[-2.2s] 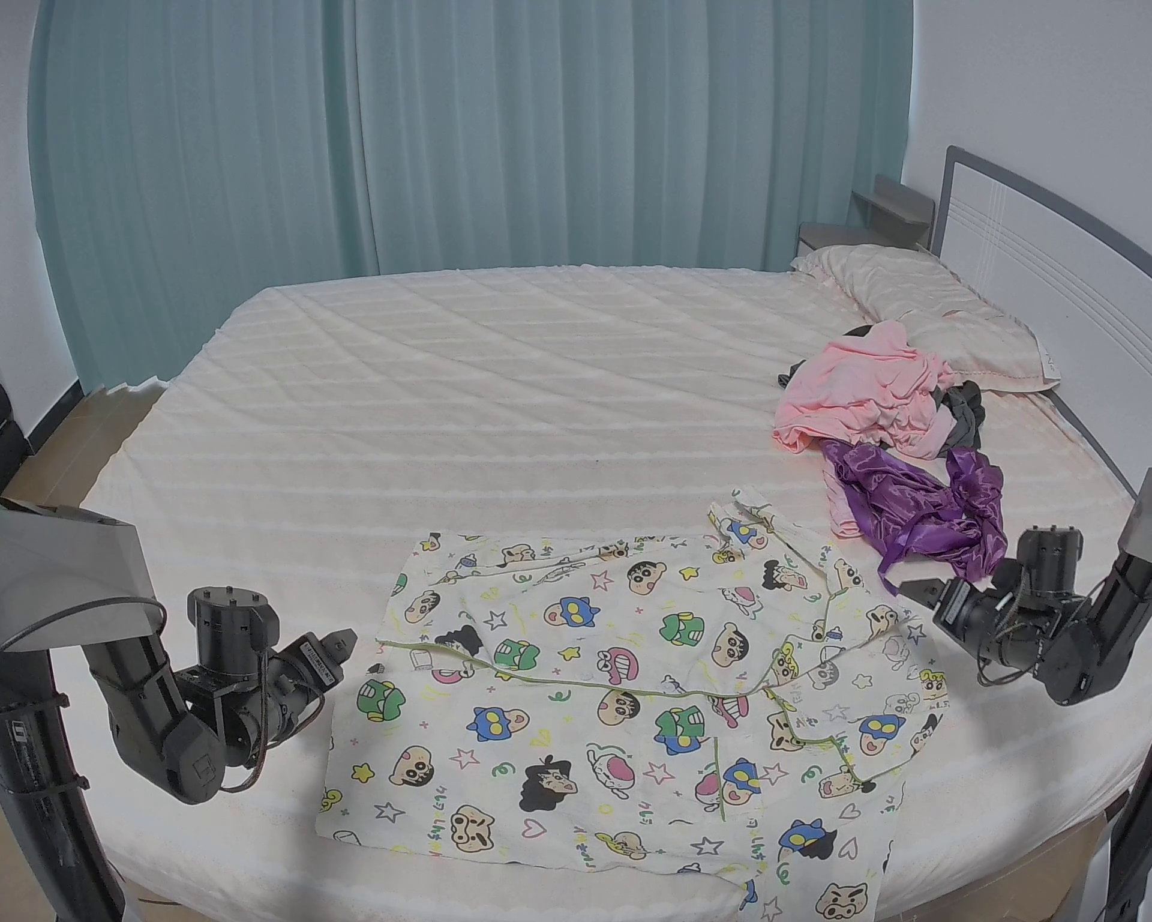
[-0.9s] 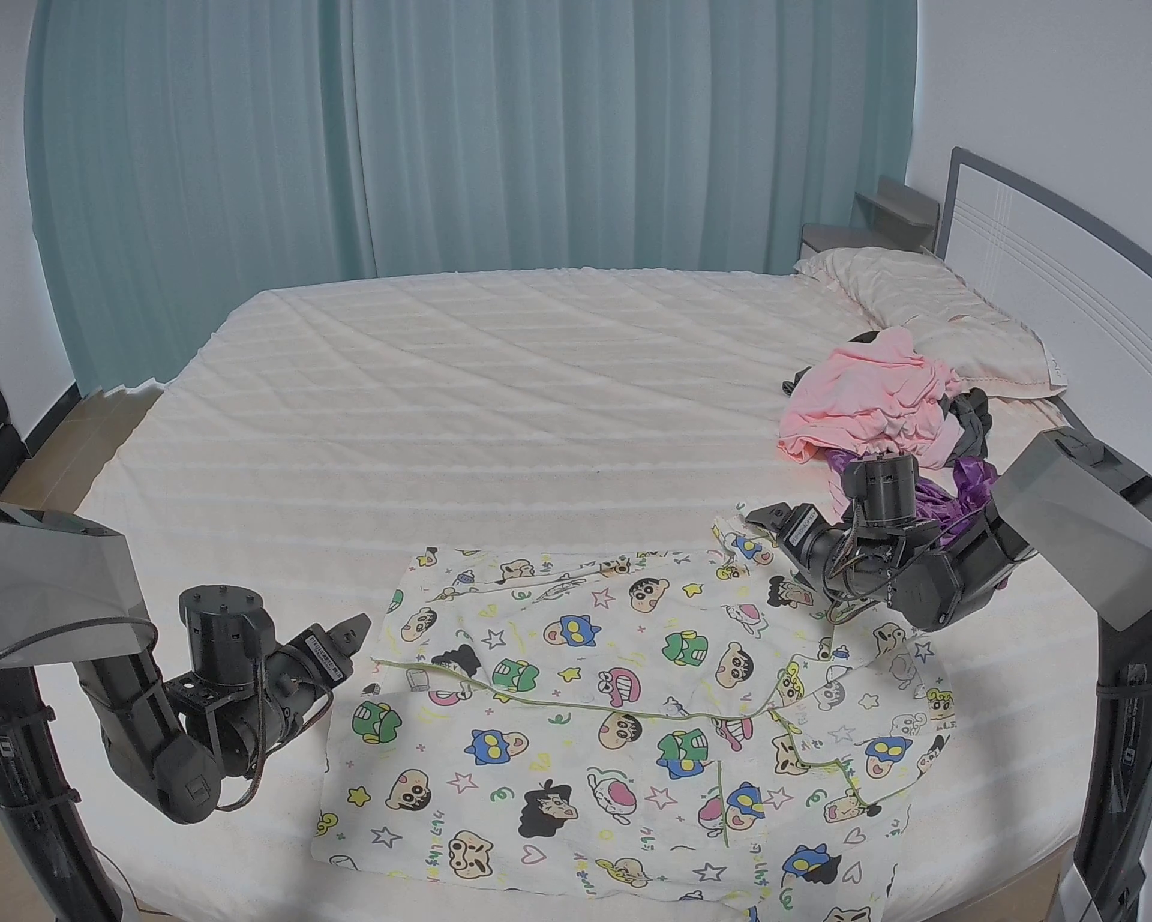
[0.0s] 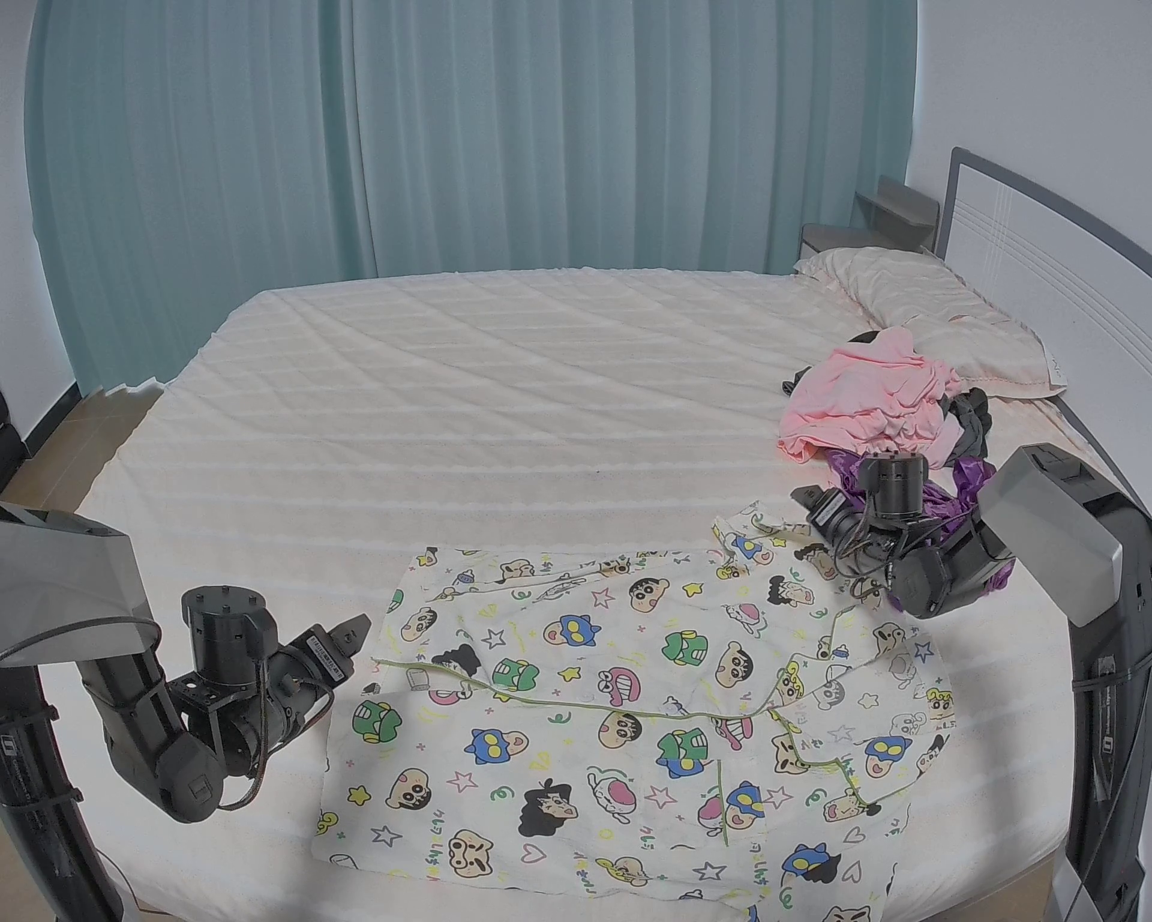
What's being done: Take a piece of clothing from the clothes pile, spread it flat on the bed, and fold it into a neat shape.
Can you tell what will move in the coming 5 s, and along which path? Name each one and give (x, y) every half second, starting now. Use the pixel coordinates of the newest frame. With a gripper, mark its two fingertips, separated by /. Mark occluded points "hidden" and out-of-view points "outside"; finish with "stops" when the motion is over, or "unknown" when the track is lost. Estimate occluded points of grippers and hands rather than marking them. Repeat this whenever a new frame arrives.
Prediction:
robot's left gripper: (302, 666)/(364, 623) (301, 664)/(363, 621) (302, 665)/(364, 621) (309, 669)/(372, 627) (354, 648)/(419, 606) (379, 676)/(438, 629) (380, 665)/(434, 612) (380, 666)/(433, 613) (386, 645)/(388, 643) (379, 657)/(382, 656) (356, 681)/(403, 656)
robot's right gripper: (799, 496)/(842, 548) (835, 480)/(874, 532) (775, 488)/(820, 540) (808, 549)/(858, 598) (854, 590)/(898, 641) (862, 608)/(902, 662) stops

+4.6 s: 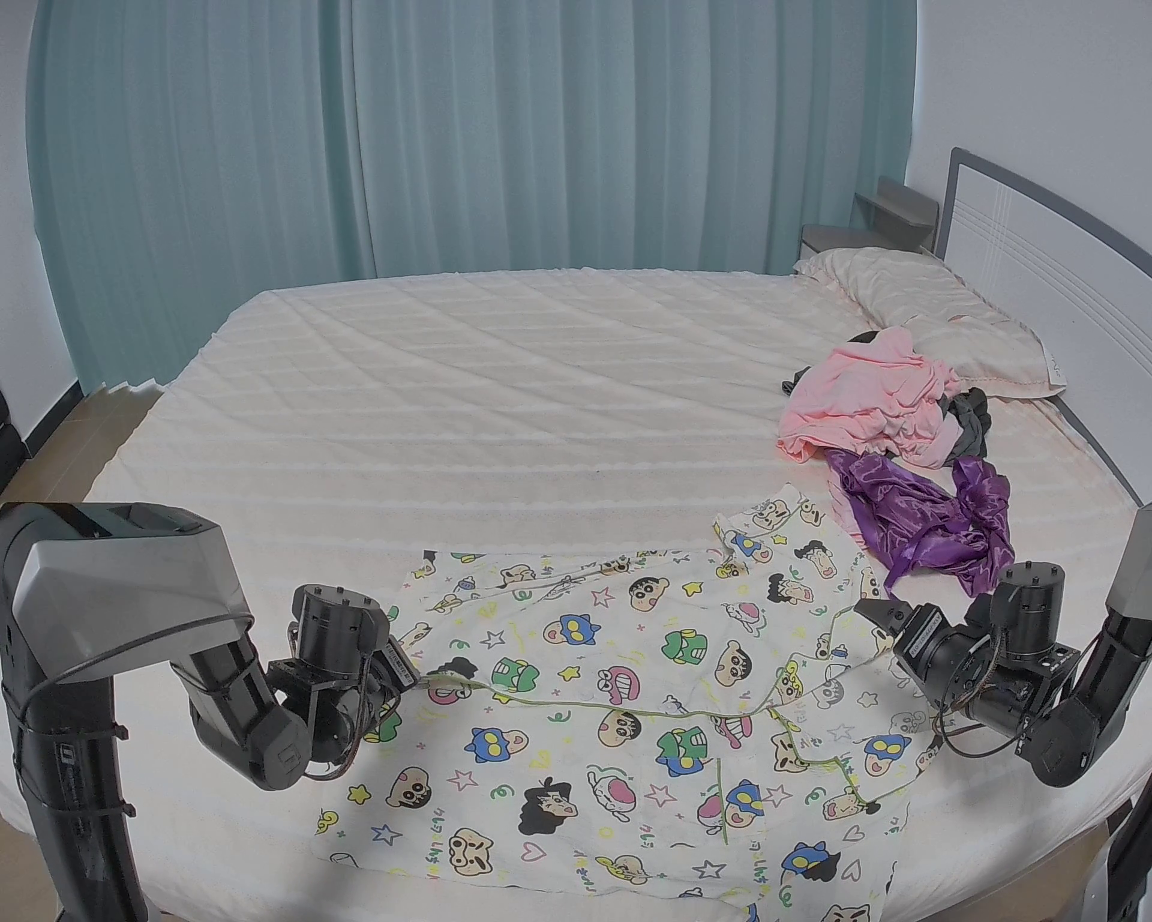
robot's left gripper: (378, 662)/(381, 661) (342, 681)/(408, 645) (348, 584)/(416, 535) (438, 612)/(494, 557) (447, 618)/(502, 564) (421, 502)/(464, 441) (393, 528)/(437, 471) (391, 559)/(449, 518) (413, 550)/(474, 522) (436, 553)/(482, 533) (440, 547)/(443, 546)
robot's right gripper: (861, 606)/(901, 659) (860, 605)/(901, 659) (861, 600)/(902, 655) (857, 606)/(898, 659) (856, 609)/(897, 662) (855, 612)/(897, 665) (856, 615)/(898, 668) (856, 619)/(899, 671) (847, 628)/(891, 678) stops

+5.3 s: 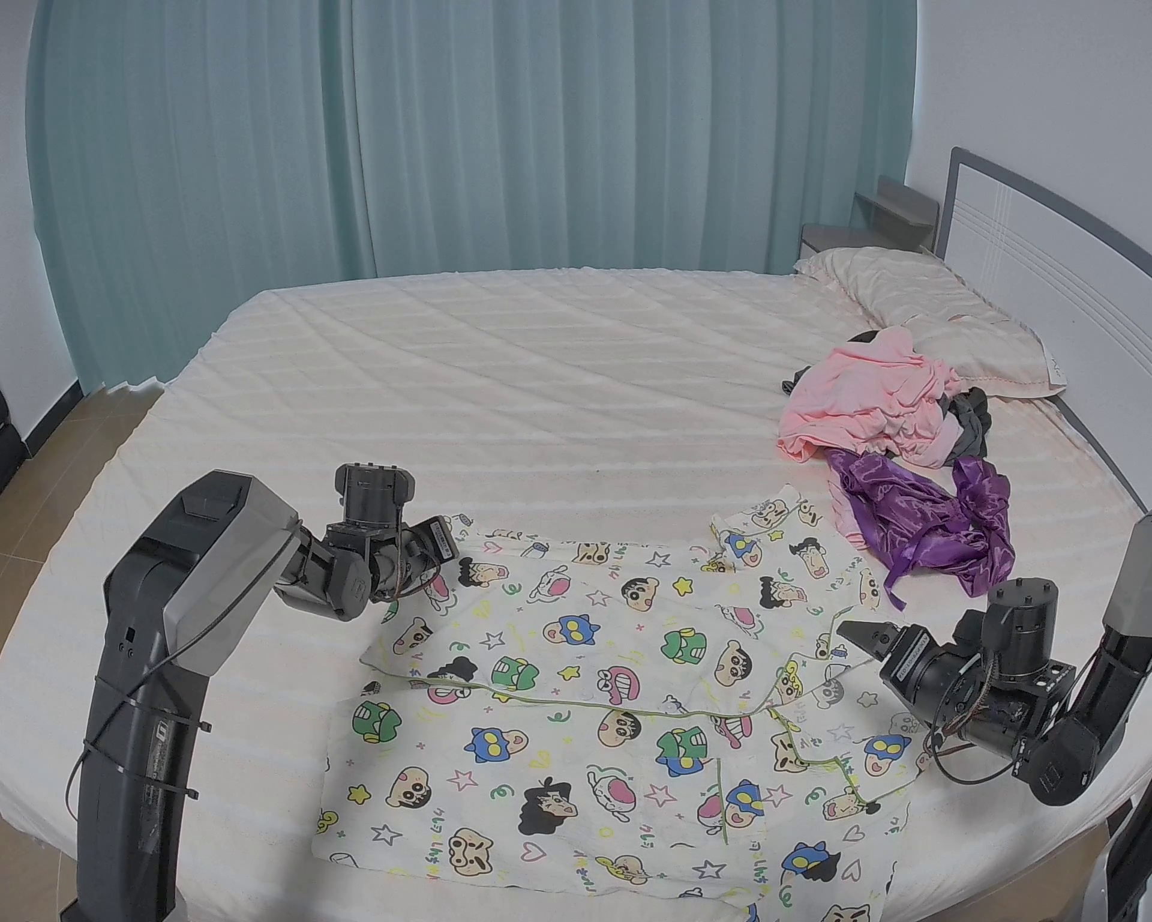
white cartoon-print pajama shirt: (650, 709) (646, 709) (646, 709) (646, 709) (646, 709) (646, 709) (644, 711) (644, 711) (644, 711) (644, 695) (647, 668)
robot's left gripper: (432, 545)/(435, 544) (417, 540)/(420, 539) (380, 560)/(440, 531) (362, 611)/(424, 583) (352, 654)/(419, 632) (375, 665)/(379, 664) (357, 684)/(361, 683) (341, 672)/(380, 656) (317, 704)/(380, 660) (328, 773)/(391, 719) (332, 800)/(399, 750)
robot's right gripper: (844, 628)/(888, 678) (844, 627)/(888, 677) (844, 627)/(888, 677) (845, 626)/(889, 676) (843, 627)/(887, 677) (842, 628)/(886, 678) (842, 627)/(887, 677) (843, 627)/(887, 677) (849, 622)/(893, 673) (855, 658)/(902, 705) (855, 676)/(903, 721)

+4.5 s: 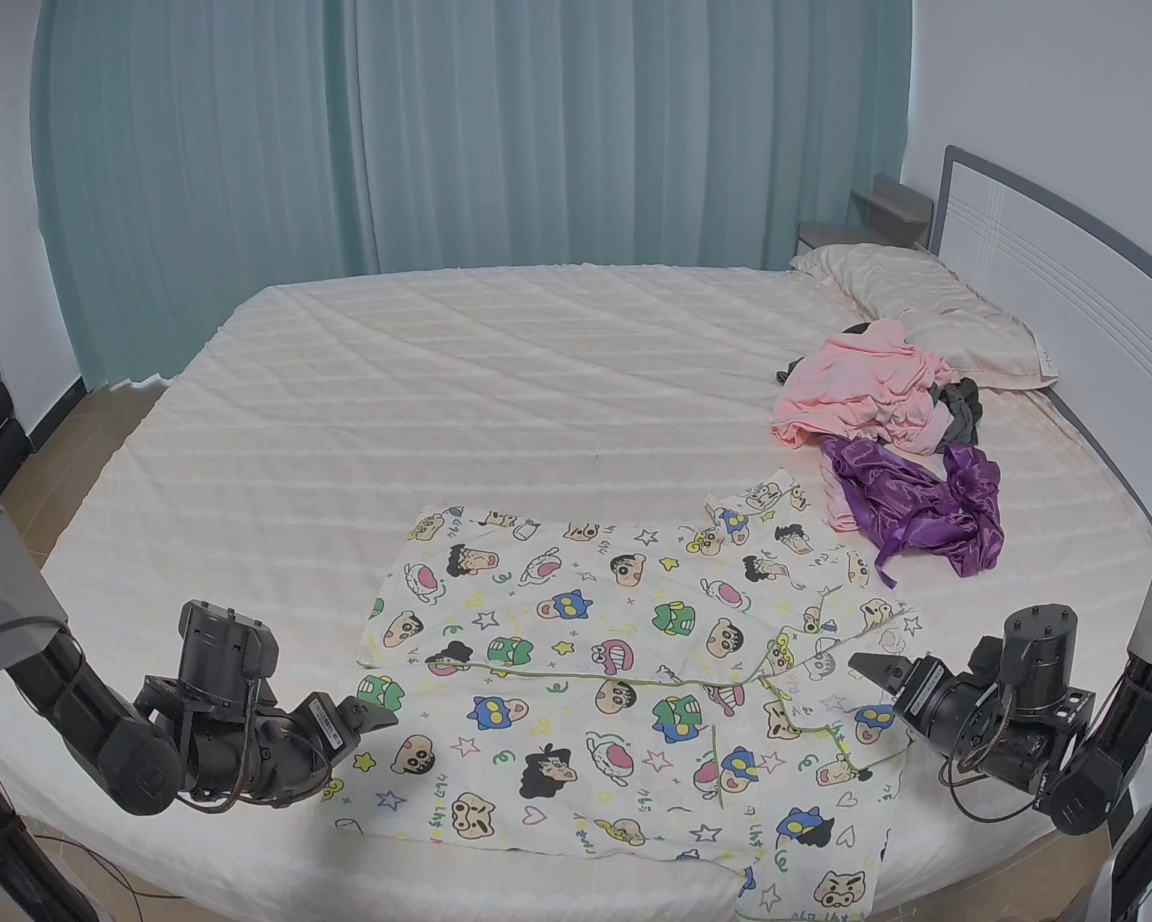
white cartoon-print pajama shirt: (644, 695) (647, 668) (648, 652) (648, 651) (648, 650) stops
robot's left gripper: (328, 773)/(391, 719) (332, 800)/(399, 750) (350, 782)/(411, 727) (372, 770)/(375, 767) (359, 753)/(362, 750) (352, 743)/(355, 740) (354, 746)/(357, 744) (362, 751)/(365, 749) stops
robot's right gripper: (855, 658)/(902, 705) (855, 676)/(903, 721) (850, 685)/(899, 728) (850, 691)/(900, 733) (847, 718)/(905, 748) (833, 739)/(886, 751) (861, 684)/(864, 685) (835, 678)/(887, 693) (879, 706)/(937, 724) (839, 778)/(904, 784) (812, 781)/(876, 789)

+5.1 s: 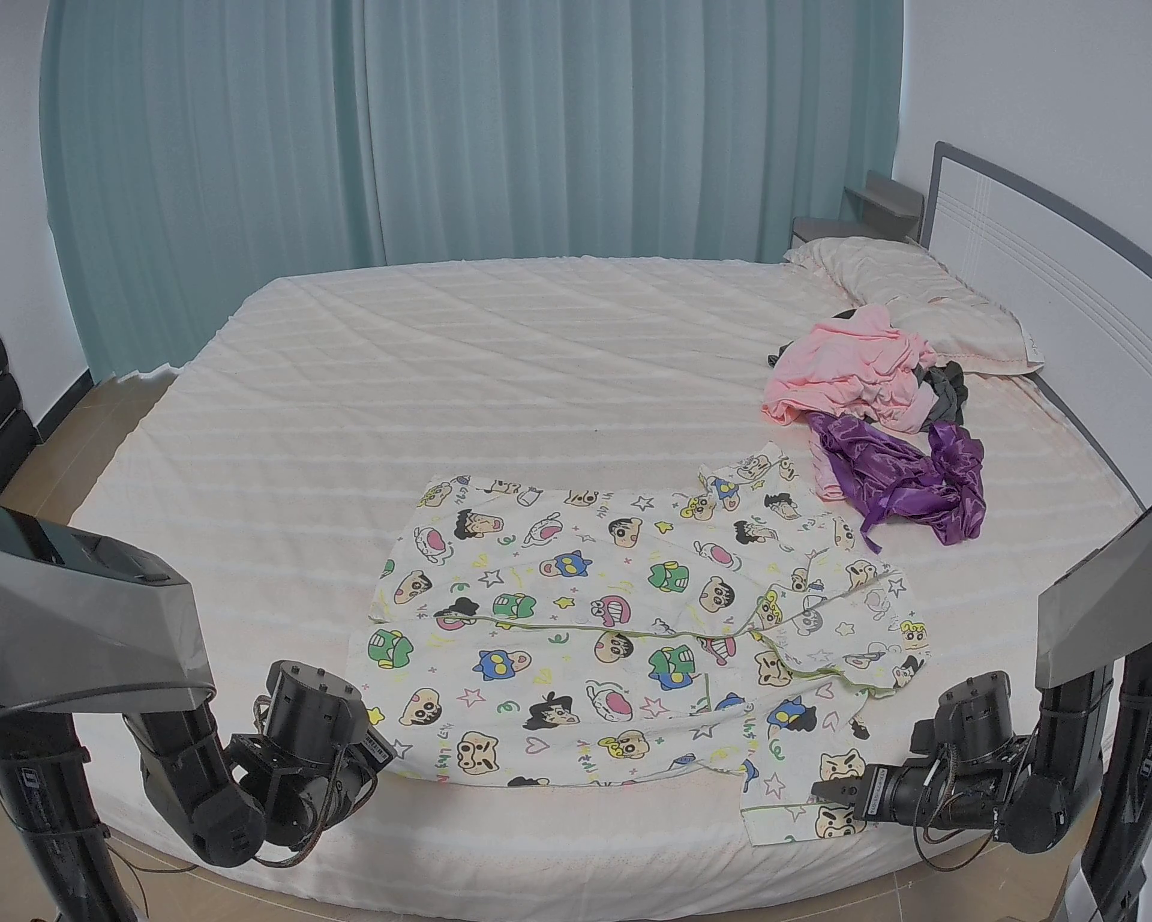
white cartoon-print pajama shirt: (650, 641) (650, 643) (651, 645) (652, 647) (654, 650) (655, 650) (655, 650) (654, 652) (655, 660) (659, 670) (661, 677)
robot's left gripper: (364, 750)/(366, 748) (363, 749)/(365, 747) (349, 758)/(352, 756) (348, 779)/(351, 778) (355, 799)/(362, 796) (335, 787)/(408, 758) (353, 785)/(424, 760) (385, 778)/(388, 777) (368, 794)/(372, 793) (372, 820)/(376, 819) (374, 834)/(378, 834)
robot's right gripper: (815, 786)/(869, 792) (853, 794)/(857, 795) (891, 795)/(895, 796) (909, 795)/(913, 794) (915, 802)/(919, 802) (915, 802)/(919, 802) (915, 802)/(919, 801) (915, 803)/(919, 802) (923, 813)/(927, 813) (935, 827)/(939, 825) (937, 833)/(941, 832)

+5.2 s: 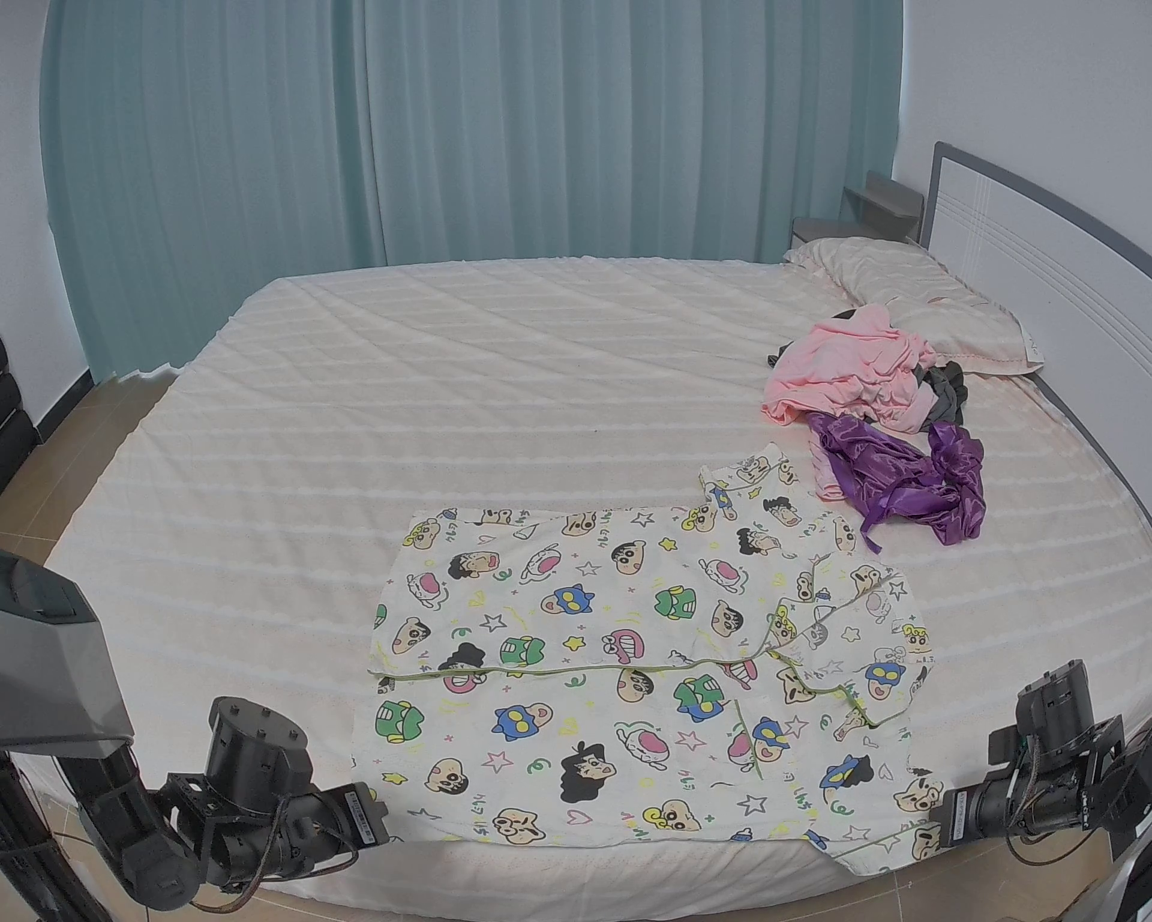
white cartoon-print pajama shirt: (659, 675) (661, 655) (657, 625) (655, 617) stops
robot's left gripper: (378, 810)/(382, 809) (384, 742)/(388, 740) (397, 677)/(400, 674) (407, 632)/(409, 628) (412, 628)/(414, 624) (386, 668)/(430, 597) (364, 696)/(407, 613) (375, 696)/(414, 611) (377, 700)/(416, 616) (377, 713)/(417, 630) (378, 717)/(418, 634)
robot's right gripper: (933, 813)/(937, 812) (919, 746)/(923, 747) (908, 660)/(912, 662) (890, 605)/(893, 608) (878, 590)/(881, 593) (864, 561)/(910, 618) (875, 579)/(918, 641) (859, 578)/(902, 636) (888, 623)/(890, 626) (893, 607)/(896, 609) (894, 638)/(897, 641)

